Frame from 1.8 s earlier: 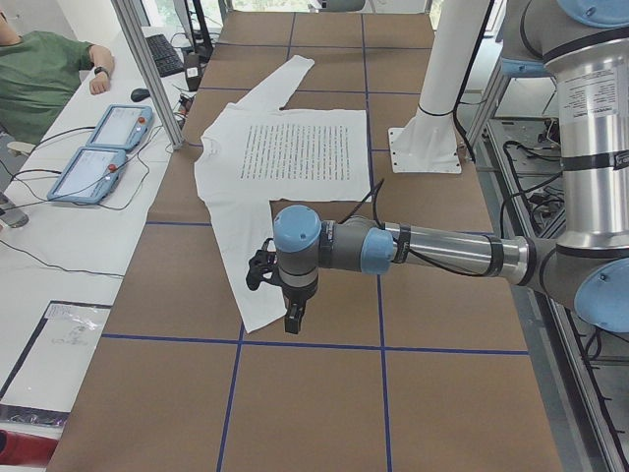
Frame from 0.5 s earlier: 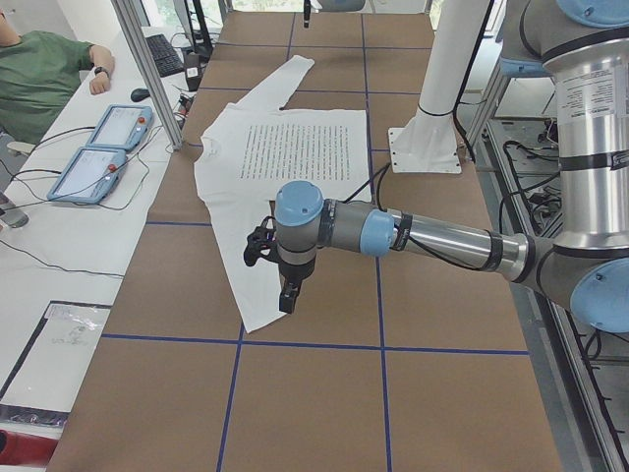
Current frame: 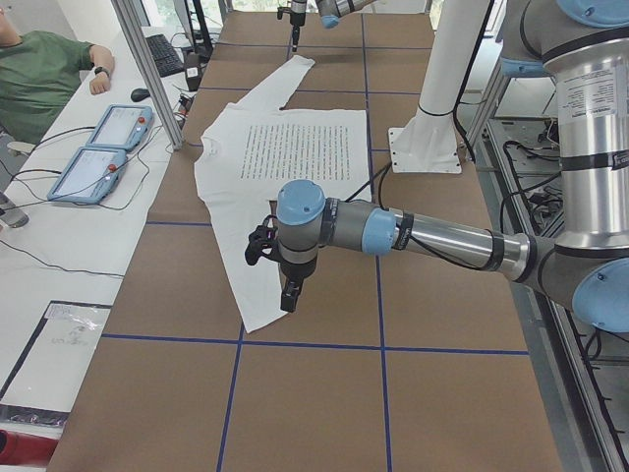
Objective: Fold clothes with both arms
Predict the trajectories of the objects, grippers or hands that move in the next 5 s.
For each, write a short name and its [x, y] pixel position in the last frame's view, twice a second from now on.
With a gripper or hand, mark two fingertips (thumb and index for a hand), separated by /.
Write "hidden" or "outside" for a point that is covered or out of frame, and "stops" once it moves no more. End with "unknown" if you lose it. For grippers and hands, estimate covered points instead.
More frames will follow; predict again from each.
robot's right gripper: [295, 52]/[295, 45] [295, 58]/[296, 51] [298, 60]/[299, 52] [298, 60]/[299, 55] [297, 59]/[297, 57] [295, 56]/[295, 56] [288, 43]/[288, 43] [276, 34]/[276, 34] [259, 53]/[259, 52] [245, 86]/[246, 86] [251, 118]/[251, 117]

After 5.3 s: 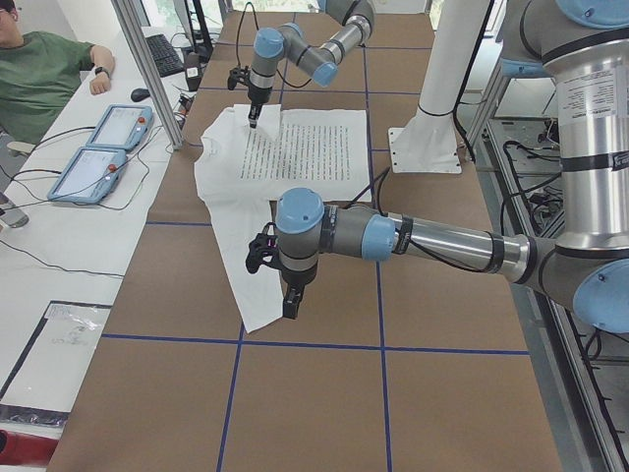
person's hand with wristwatch: [90, 87]/[93, 94] [90, 87]/[93, 94] [90, 87]/[93, 94] [74, 57]/[75, 60] [54, 20]/[52, 17] [43, 11]/[40, 5] [38, 17]/[34, 11] stops
robot's left gripper: [292, 314]/[303, 282] [292, 313]/[302, 281] [268, 293]/[283, 263] [235, 279]/[254, 251] [251, 269]/[266, 243] [274, 291]/[285, 263] [283, 312]/[291, 283] [281, 315]/[288, 288] [277, 314]/[284, 288] [282, 313]/[288, 292] [283, 315]/[288, 296]
robot's right gripper: [253, 128]/[253, 127] [249, 137]/[252, 131] [243, 134]/[251, 120] [243, 112]/[247, 97] [245, 82]/[245, 68] [265, 50]/[261, 39] [289, 34]/[284, 25] stops

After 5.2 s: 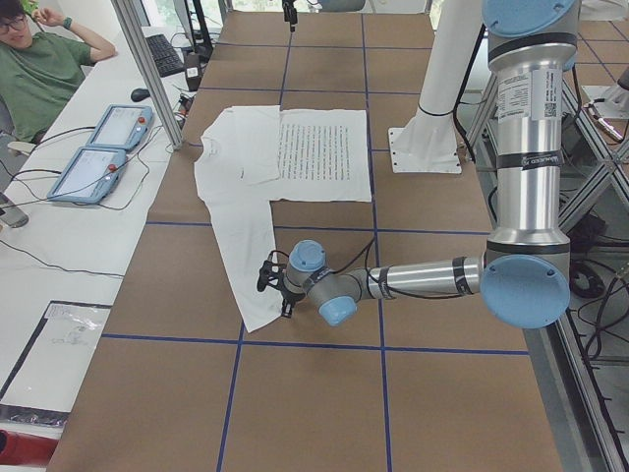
white long-sleeved shirt with printed text: [272, 181] [272, 180] [274, 175] [275, 170] [277, 165] [278, 161] [280, 157] stops
robot's left gripper: [284, 312]/[287, 300] [283, 297]/[283, 297] [268, 270]/[268, 269] [246, 223]/[247, 222] [239, 167]/[239, 167] [254, 127]/[254, 127] [262, 111]/[262, 110] [281, 110]/[281, 110] [293, 112]/[293, 111] [300, 121]/[302, 107] [289, 137]/[296, 119]
robot's right gripper: [293, 32]/[287, 23] [292, 32]/[287, 22] [292, 32]/[287, 22] [293, 32]/[287, 23] [292, 32]/[287, 23] [292, 32]/[287, 23] [292, 32]/[287, 22] [292, 32]/[287, 22] [292, 32]/[287, 22] [290, 33]/[285, 23] [287, 50]/[284, 41]

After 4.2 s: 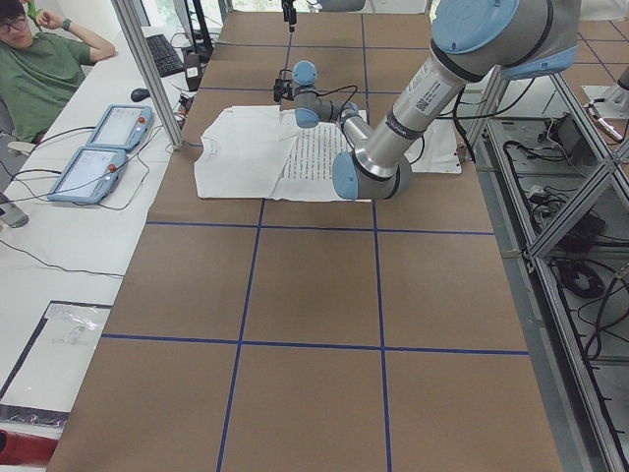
robot's left gripper: [298, 114]/[299, 109] [298, 130]/[302, 111] [278, 146]/[287, 128] [260, 163]/[274, 144] stops
robot's right gripper: [292, 32]/[287, 22] [287, 37]/[283, 28] [287, 67]/[285, 56] [281, 109]/[283, 94] [278, 137]/[281, 122] [280, 142]/[282, 129] [277, 142]/[279, 131] [277, 142]/[278, 132] [278, 142]/[279, 136] stops

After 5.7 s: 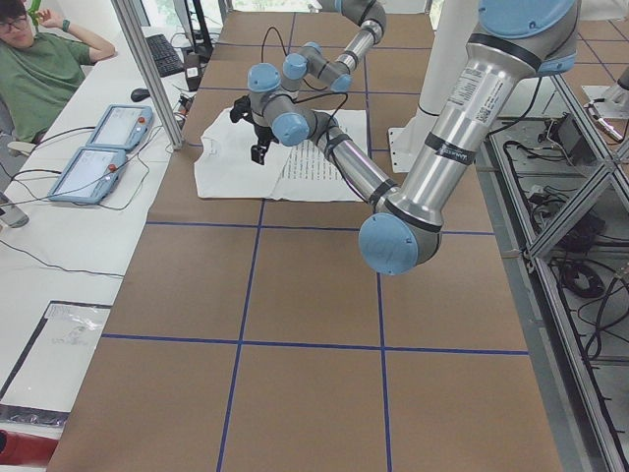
robot's left gripper: [261, 163]/[276, 144] [262, 162]/[276, 142] [262, 161]/[276, 142] [263, 161]/[276, 141] [279, 160]/[288, 140] [316, 169]/[320, 148] [344, 191]/[344, 169] [356, 202]/[354, 180] [362, 202]/[360, 183] [365, 201]/[364, 186] [365, 197]/[365, 189]
robot's right gripper: [281, 124]/[281, 124] [285, 117]/[285, 116] [286, 112]/[286, 112] [286, 114]/[286, 107] [296, 106]/[296, 93] [326, 94]/[326, 82] [345, 96]/[344, 87] stops

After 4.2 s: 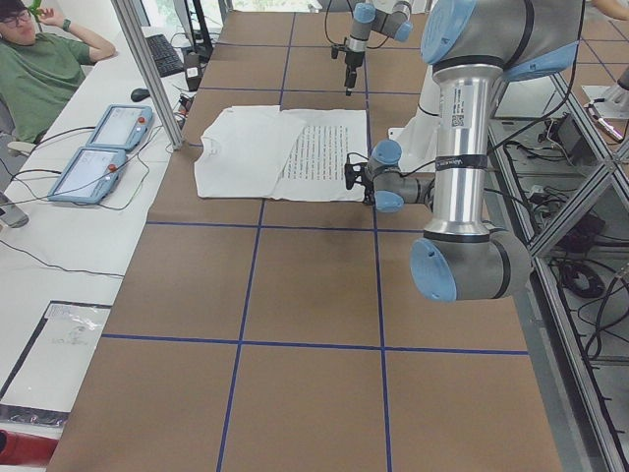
robot's left gripper: [364, 202]/[362, 185] [366, 201]/[364, 187] [365, 193]/[365, 192] [366, 192]/[366, 191] [366, 190]/[366, 190] [366, 190]/[366, 189] stops
robot's right gripper: [348, 96]/[346, 88] [348, 96]/[346, 88] [348, 96]/[346, 87] [348, 96]/[347, 88] [348, 96]/[347, 88] [349, 96]/[348, 88] [353, 97]/[352, 89] [359, 109]/[362, 102] [359, 113]/[362, 108] stops

